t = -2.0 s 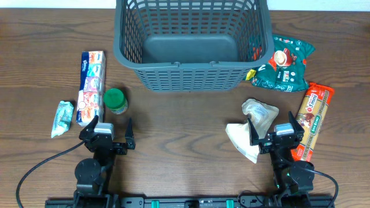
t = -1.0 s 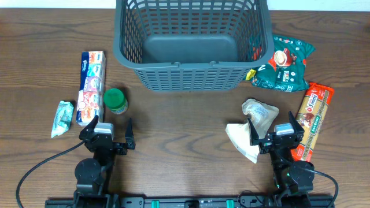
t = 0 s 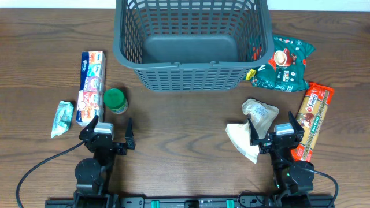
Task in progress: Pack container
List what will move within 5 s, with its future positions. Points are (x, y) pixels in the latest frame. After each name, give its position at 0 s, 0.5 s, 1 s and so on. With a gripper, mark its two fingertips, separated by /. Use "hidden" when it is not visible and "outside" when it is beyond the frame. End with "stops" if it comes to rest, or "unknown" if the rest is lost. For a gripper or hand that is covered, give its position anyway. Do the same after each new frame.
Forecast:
beige paper pouch: (253, 129) (253, 129) (253, 129) (253, 129) (254, 129) (256, 128) (258, 127) (268, 116) (289, 92) (277, 53) (250, 23)
robot's left gripper: (99, 117)/(129, 119) (99, 119)/(129, 119) (94, 121)/(125, 119) (86, 110)/(121, 111) stops
robot's right gripper: (254, 119)/(285, 113) (256, 115)/(286, 112) (260, 123)/(291, 125) (267, 106)/(300, 113) (265, 98)/(291, 116) (251, 116)/(272, 134) (253, 117)/(267, 128) (259, 122)/(259, 122) (288, 87)/(288, 87) (308, 28)/(308, 28) outside

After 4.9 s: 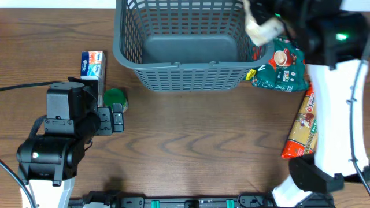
beige paper pouch: (260, 20) (208, 36) (194, 50) (190, 59) stops
orange spaghetti packet: (308, 124) (308, 124) (308, 124) (308, 124) (308, 124) (308, 124) (308, 124) (306, 122) (305, 124) (345, 61) (250, 28)
robot's right gripper: outside (196, 28)/(196, 27) (187, 55)/(198, 31) (229, 13)/outside (357, 57)/outside (313, 104)/(340, 122) (298, 117)/(322, 133) (302, 122)/(312, 129) (307, 125)/(307, 125) (343, 58)/(343, 58) (244, 0)/(245, 0)

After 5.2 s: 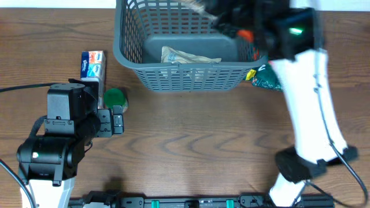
beige paper pouch: (190, 59) (190, 59) (194, 48) (195, 44) (194, 49) stops
orange spaghetti packet: (212, 14) (189, 46) (186, 72) (186, 76) stops
green Nescafe bag: (281, 63) (281, 63) (281, 63) (281, 63) (281, 63) (281, 63) (280, 63) (278, 64) (275, 63) (282, 58) (301, 46)
robot's right gripper: (205, 7)/(205, 7) (189, 53)/(189, 52) (183, 54)/(193, 26) outside (316, 37)/(346, 53) (285, 68)/(310, 78) (280, 65)/(303, 73) (277, 68)/(295, 76) (276, 69)/(286, 75) (282, 71)/(282, 72) (287, 72)/(287, 72)

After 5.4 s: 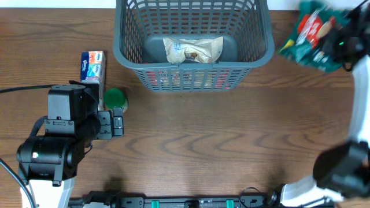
green Nescafe bag: (316, 36) hidden (215, 10) (205, 34) stops
robot's left gripper: (83, 114)/(119, 114) (83, 114)/(119, 114) (83, 114)/(119, 114) (83, 114)/(119, 114) (83, 114)/(119, 114) (57, 85)/(99, 82) (75, 82)/(109, 79) (87, 86)/(117, 85) (95, 100)/(123, 100) (106, 101)/(132, 104) (110, 106)/(132, 108)
robot's right gripper: (332, 39)/(333, 39) outside (217, 2)/(217, 2) (212, 38)/(221, 32) (208, 22)/(235, 4) outside (329, 24)/(365, 38) (327, 25)/(362, 38) (327, 25)/(362, 39) (326, 27)/(361, 41) (324, 30)/(360, 43)

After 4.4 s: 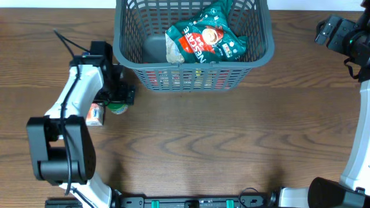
green-lidded jar: (116, 101) (116, 101) (119, 106) hidden hidden (161, 26) hidden hidden (149, 52) stops
robot's left gripper: (105, 100)/(131, 102) (109, 105)/(134, 107) (112, 112)/(128, 113) (92, 92)/(112, 91) (77, 85)/(99, 83) (134, 12)/(157, 24) (147, 44)/(163, 53) (140, 48)/(164, 58) (135, 32)/(163, 46) (71, 3)/(112, 14) (37, 45)/(73, 44)
robot's right gripper: (326, 27)/(361, 41) (325, 30)/(360, 43) (324, 30)/(360, 43) (323, 33)/(359, 45) (323, 34)/(359, 46) (322, 36)/(358, 48) (321, 39)/(357, 50) stops

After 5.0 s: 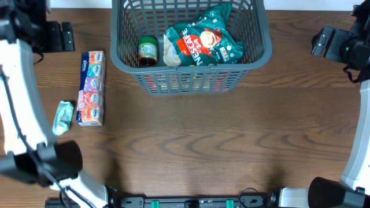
multicolour tissue multipack: (91, 88) (91, 88) (91, 88) (91, 90) (90, 80) (75, 45) (156, 21) (188, 32) (186, 53) (175, 68) (175, 68)
robot's left gripper: (37, 45)/(73, 44) (68, 71)/(96, 69) (80, 85)/(104, 82) (86, 90)/(102, 88) (88, 78)/(95, 78) (77, 31)/(86, 32) outside (186, 36)/(187, 43) (182, 9)/(191, 40) (56, 13)/(99, 30) (12, 96)/(53, 80)

